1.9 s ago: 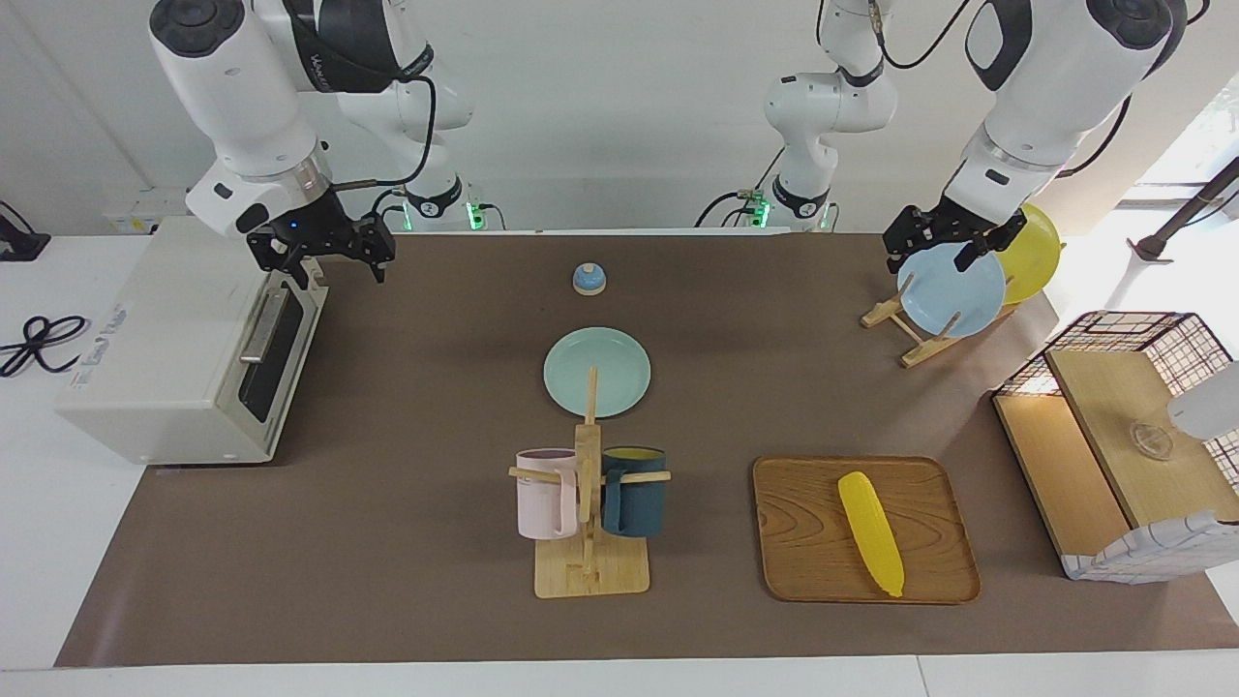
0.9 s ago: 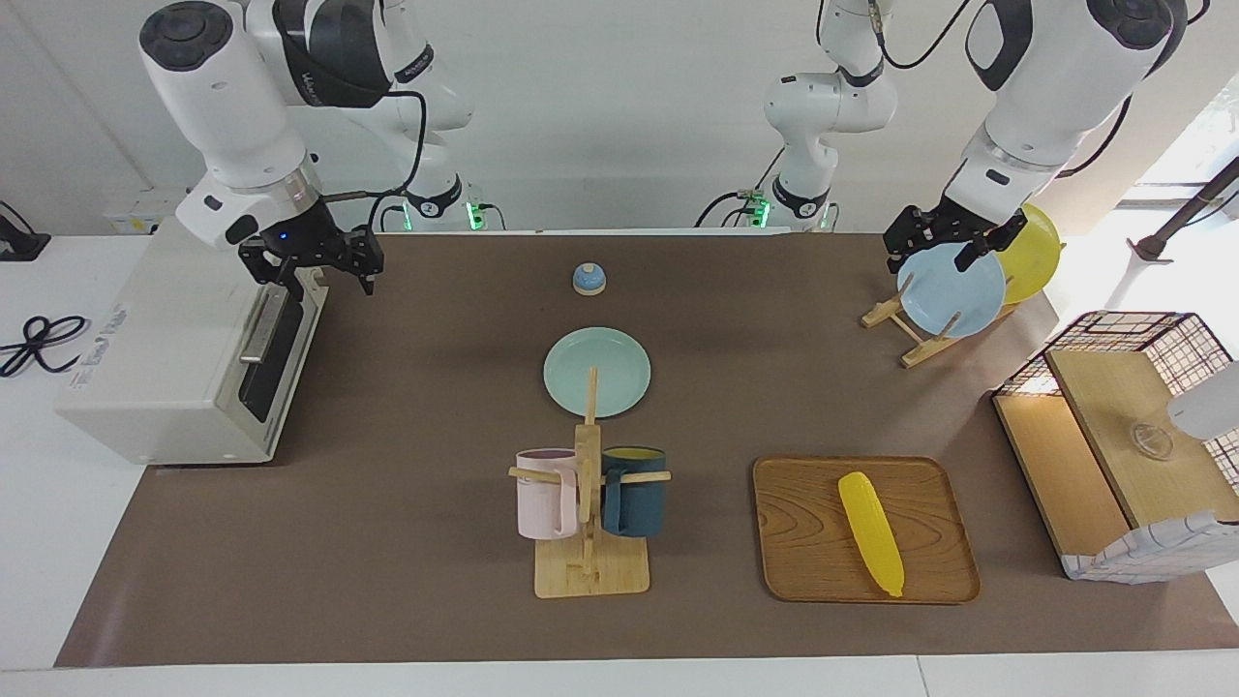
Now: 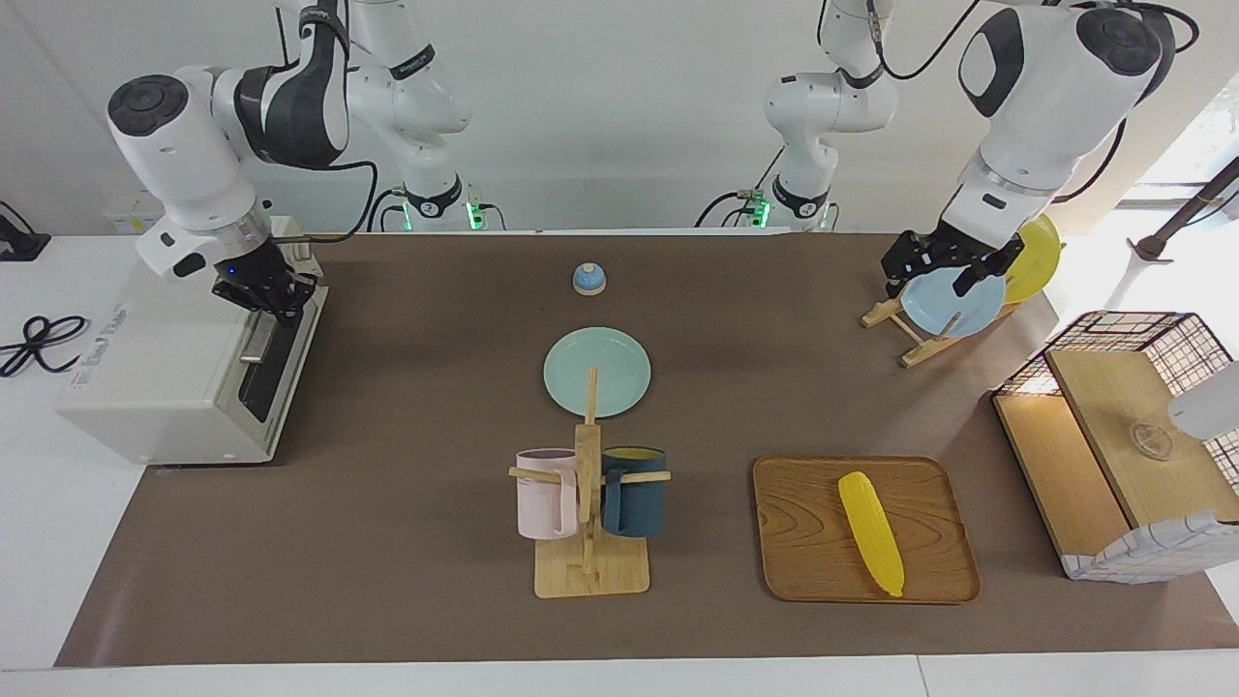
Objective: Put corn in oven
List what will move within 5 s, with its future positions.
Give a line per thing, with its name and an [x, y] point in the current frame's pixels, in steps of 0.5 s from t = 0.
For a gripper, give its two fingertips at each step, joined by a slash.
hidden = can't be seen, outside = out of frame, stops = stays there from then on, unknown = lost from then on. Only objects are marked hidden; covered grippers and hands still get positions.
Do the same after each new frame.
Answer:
yellow corn cob: [871, 532] [871, 532] [871, 532] [871, 532] [871, 532] [871, 534] [866, 534] [865, 475] [763, 420] [653, 366] [608, 363]
oven door with glass window: [281, 360] [281, 360] [281, 360] [281, 360] [288, 360] [307, 364] [328, 376] [336, 381] stops
robot's left gripper: [896, 294]/[958, 291] [880, 388]/[940, 385] [857, 476]/[915, 473] [848, 513]/[904, 513] [842, 515]/[897, 516] [846, 519]/[891, 520] [851, 520]/[883, 522] [848, 463]/[881, 463] [746, 371]/[778, 371] [624, 347]/[654, 349] [587, 356]/[615, 359]
robot's right gripper: [288, 323]/[288, 323] [271, 323]/[272, 323] [260, 325]/[261, 325] [261, 326]/[262, 326] [301, 333]/[301, 333] [346, 352]/[347, 352] [384, 385]/[384, 385] [393, 397]/[394, 397] [397, 398]/[398, 398] [392, 372]/[395, 372] [350, 334]/[387, 333]

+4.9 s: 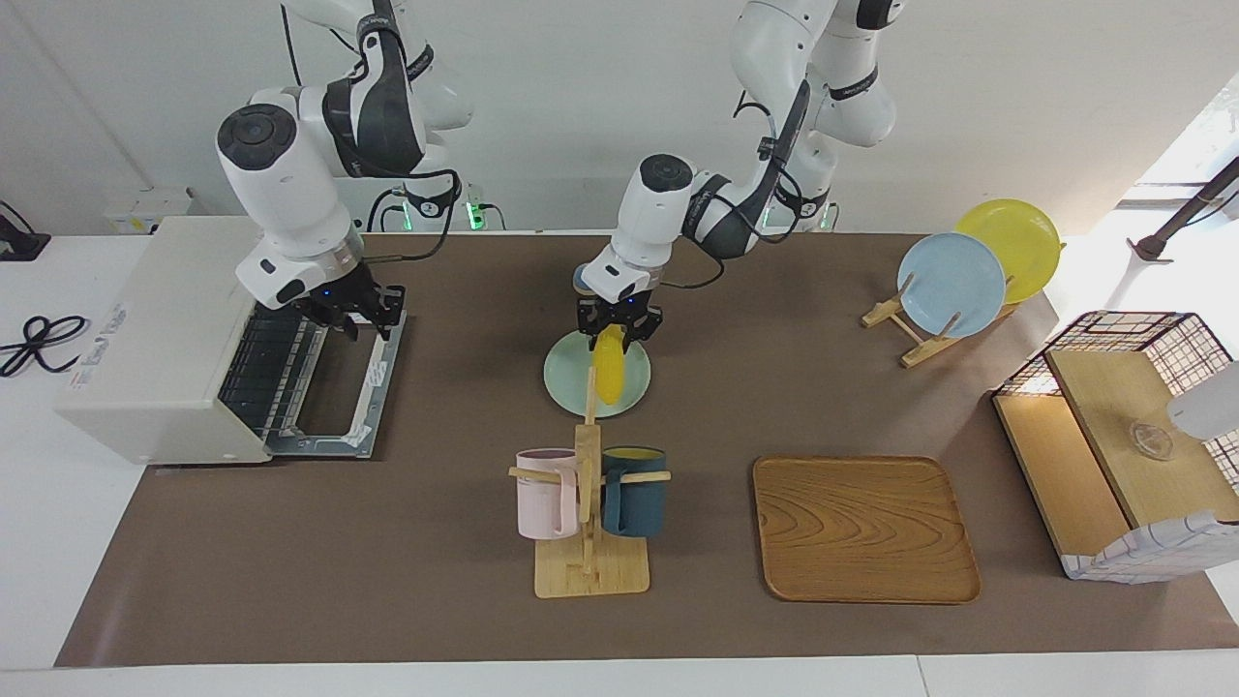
yellow corn cob: [610, 362] [601, 367] [598, 366] [598, 366] [598, 366] [598, 366] [594, 366] [540, 353] [393, 338] [288, 344] [252, 353]
pale green plate: [596, 372] [596, 372] [596, 372] [596, 372] [596, 372] [596, 372] [590, 370] [553, 355] [411, 340] [309, 346] [273, 355]
robot's left gripper: [592, 351]/[620, 354] [581, 361]/[612, 364] [622, 354]/[675, 355] [782, 360]/[839, 357] [879, 341]/[941, 343] [880, 303]/[943, 304] [883, 287]/[947, 288] stops
robot's right gripper: [356, 337]/[384, 337] [335, 330]/[397, 329] [350, 330]/[412, 327] [511, 327]/[570, 324] [623, 362]/[674, 361] [632, 374]/[663, 373] [639, 373]/[643, 373] [607, 352]/[609, 352] [460, 333]/[461, 333] [357, 337]/[359, 338] [322, 345]/[323, 345]

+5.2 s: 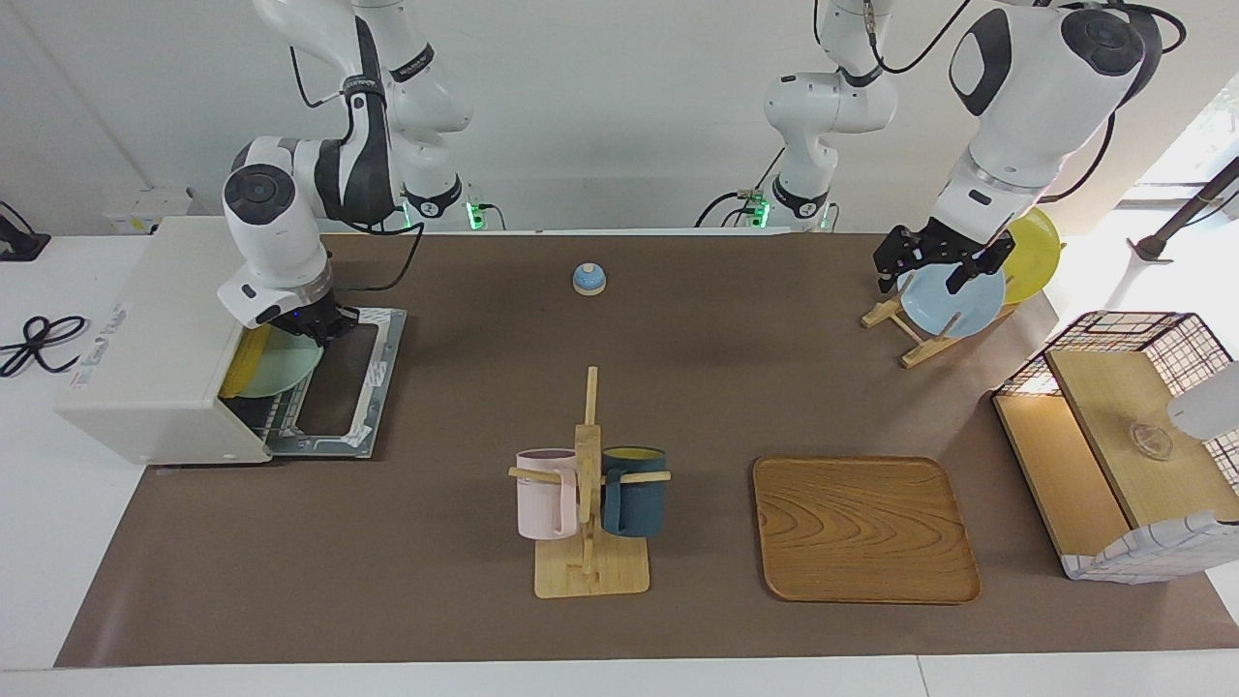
oven door with glass window: [337, 381] [337, 381] [337, 381] [337, 381] [337, 381] [337, 381] [337, 381] [337, 381] [337, 381] [336, 381] [309, 367]
robot's right gripper: [322, 344]/[324, 344] [321, 345]/[331, 346] [309, 346]/[340, 347] [364, 350]/[379, 350] [416, 379]/[417, 379] [406, 384]/[407, 384] [405, 383]/[406, 383] [402, 382]/[402, 382] [396, 382]/[397, 382] [394, 382]/[395, 382] [358, 356]/[359, 356]

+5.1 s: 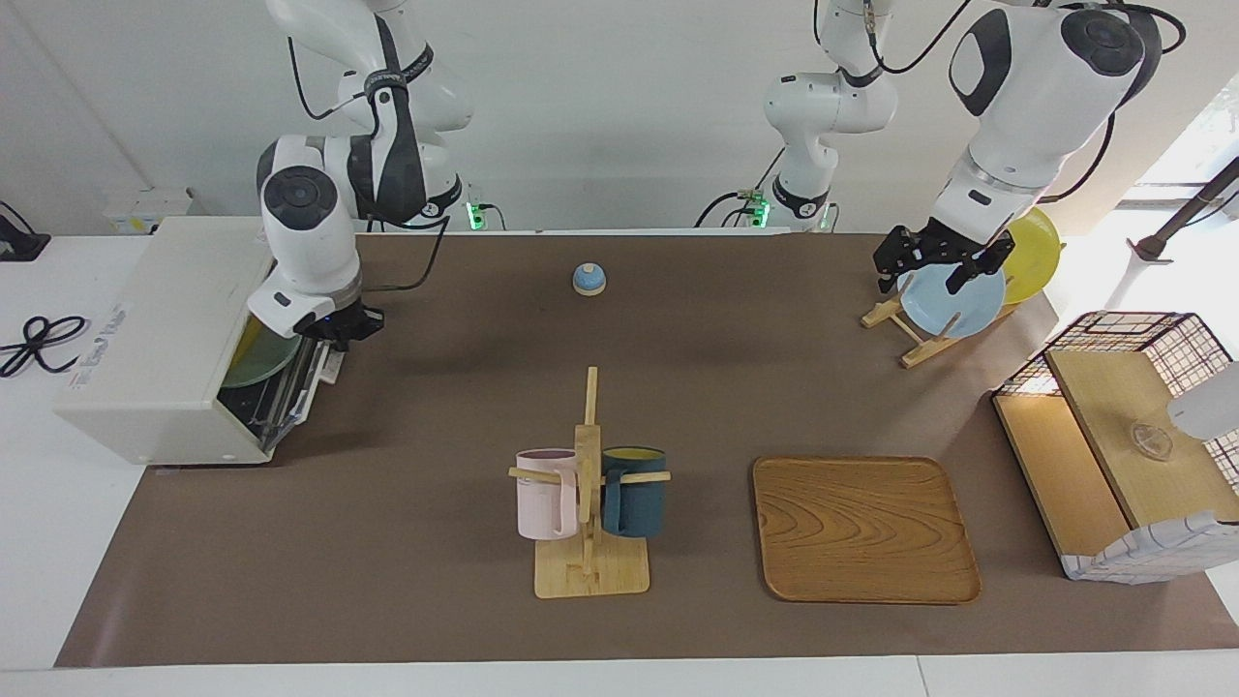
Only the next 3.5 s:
robot's right gripper: [342, 347]/[343, 347] [281, 327]/[282, 327] [272, 301]/[273, 301] [304, 296]/[354, 287] [313, 288]/[381, 280] [316, 290]/[385, 282] [317, 289]/[386, 282] [304, 287]/[374, 280]

